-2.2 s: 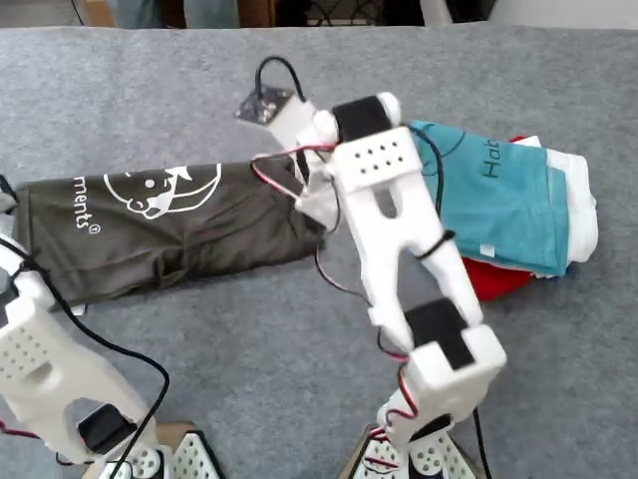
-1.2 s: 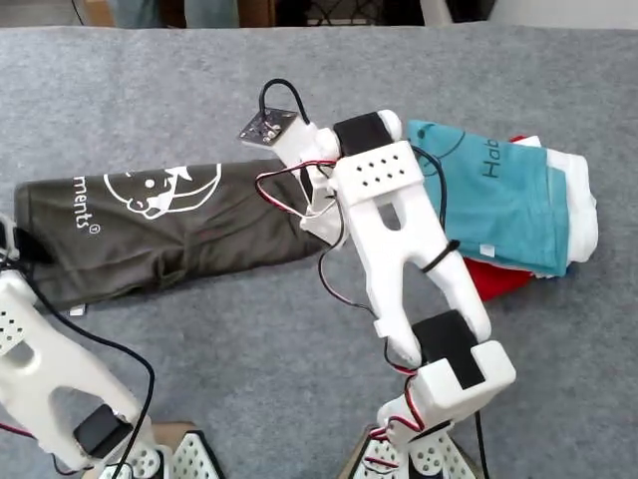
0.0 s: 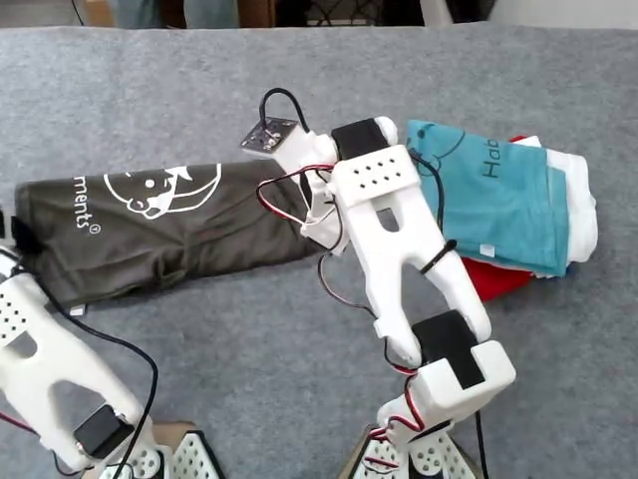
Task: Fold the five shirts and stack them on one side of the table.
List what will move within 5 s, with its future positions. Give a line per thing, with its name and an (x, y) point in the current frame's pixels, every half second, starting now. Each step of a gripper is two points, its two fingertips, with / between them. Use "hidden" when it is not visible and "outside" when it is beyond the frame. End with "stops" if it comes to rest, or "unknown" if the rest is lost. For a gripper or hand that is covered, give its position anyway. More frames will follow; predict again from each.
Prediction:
dark grey printed T-shirt: (167, 228) (140, 230) (130, 230) (146, 226) (177, 221) (193, 221) stops
left gripper: (20, 265)/(42, 251) outside outside (61, 197)/(73, 193) (177, 180)/(189, 181) (217, 184)/(228, 185) (115, 174)/(129, 171) (19, 173)/(35, 165) (22, 241)/(32, 234) (38, 247)/(48, 239) (38, 247)/(48, 239)
right gripper: (327, 243)/(337, 237) (327, 243)/(337, 237) (336, 236)/(345, 229) (359, 222)/(369, 215) (397, 209)/(407, 202) (395, 207)/(405, 200) (354, 206)/(364, 199) (305, 205)/(315, 198) (204, 203)/(214, 196) (220, 197)/(230, 190) (245, 178)/(255, 171)

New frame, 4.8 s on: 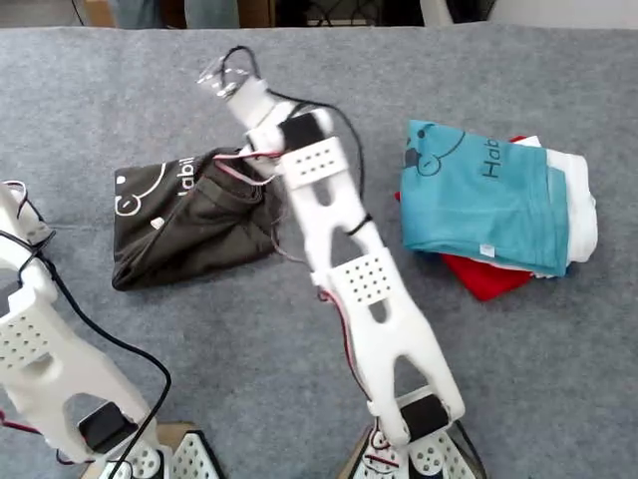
right gripper: (265, 176)/(275, 169) (215, 180)/(225, 173) (203, 206)/(213, 199) (218, 219)/(228, 212) (226, 216)/(236, 209) (234, 226)/(244, 219) (248, 247)/(258, 240) (263, 253)/(273, 246) (237, 233)/(247, 226) (253, 249)/(263, 242) (280, 249)/(290, 242)

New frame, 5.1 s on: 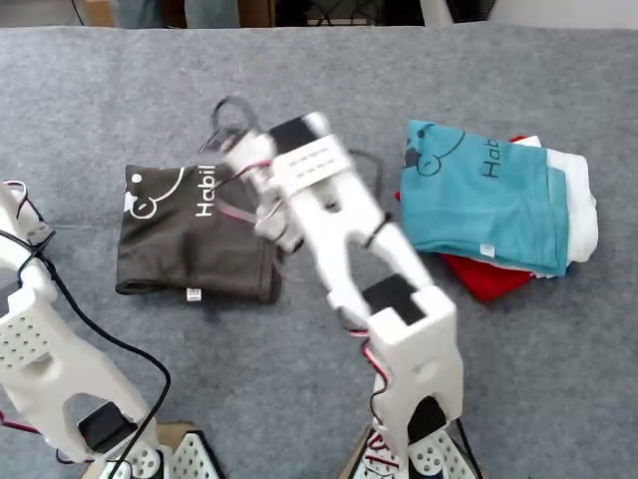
dark grey printed T-shirt: (197, 230) (197, 230) (197, 230) (197, 230) (191, 220) (188, 213) stops
left gripper: (38, 247)/(48, 239) (126, 182)/(140, 180) (131, 180)/(145, 178) (137, 178)/(150, 176) (117, 176)/(129, 173) (97, 178)/(108, 174) (88, 183)/(99, 179) (79, 188)/(90, 184) (62, 194)/(73, 190) (51, 198)/(62, 193) (51, 198)/(62, 193)
right gripper: (285, 249)/(295, 242) (331, 197)/(342, 192) (330, 180)/(341, 175) (328, 164)/(339, 159) (320, 161)/(331, 156) (302, 163)/(313, 158) (280, 162)/(291, 156) (258, 160)/(269, 154) (253, 173)/(264, 167) (240, 190)/(255, 186) (207, 237)/(233, 236)

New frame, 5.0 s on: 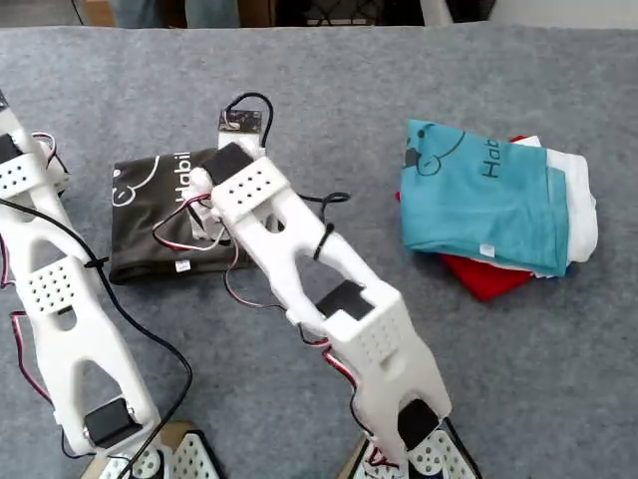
dark grey printed T-shirt: (190, 212) (190, 211) (192, 210) (199, 194) (284, 162) (417, 142) (449, 158) (481, 173) (487, 177) stops
left gripper: (51, 198)/(62, 193) (51, 198)/(62, 193) (44, 195)/(55, 190) (44, 195)/(55, 190) (44, 195)/(55, 190) (44, 195)/(55, 190) (44, 195)/(55, 190) (44, 195)/(55, 190) (201, 185)/(213, 184) (391, 194)/(402, 198) (456, 227)/(467, 233)
right gripper: (207, 237)/(233, 236) (209, 229)/(229, 226) (221, 226)/(231, 223) (243, 198)/(253, 195) (321, 150)/(332, 148) (431, 120)/(442, 120) (485, 147)/(496, 148) (539, 174)/(551, 176) outside outside outside

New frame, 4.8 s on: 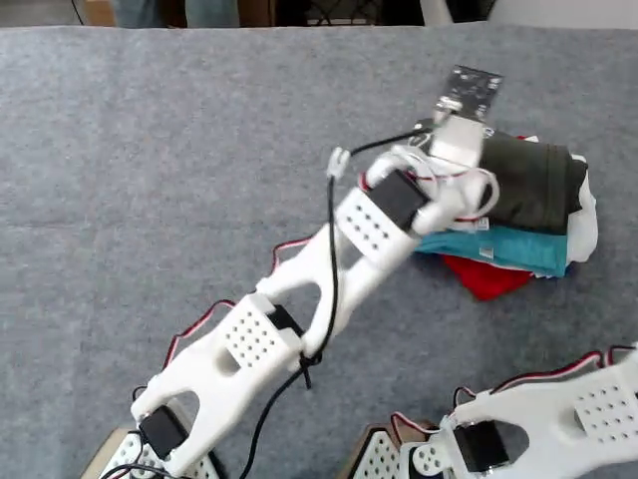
dark grey printed T-shirt: (487, 177) (482, 184) (479, 192) stops
left gripper: (451, 218)/(462, 224) (463, 241)/(474, 247) (464, 232)/(475, 238) (396, 172)/(409, 177) (272, 101)/(286, 104) (232, 105)/(246, 107) (218, 104)/(232, 105) (178, 102)/(192, 103) (126, 104)/(140, 102) (74, 106)/(88, 102) (82, 176)/(96, 173)
right gripper: outside outside outside outside (532, 155)/(544, 159) (522, 159)/(534, 163) (537, 163)/(549, 167) (523, 192)/(535, 197) (519, 189)/(530, 193) (514, 186)/(526, 190) (496, 200)/(509, 202)

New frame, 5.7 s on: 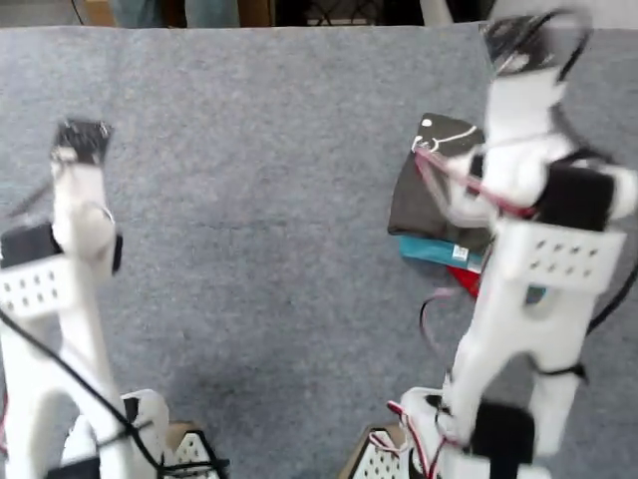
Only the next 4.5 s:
left gripper: (94, 273)/(108, 273) (111, 311)/(125, 312) (129, 349)/(141, 350) (140, 371)/(152, 373) stops
right gripper: (471, 220)/(484, 220) (451, 278)/(465, 277) (432, 336)/(445, 334) (421, 371)/(433, 368) stops

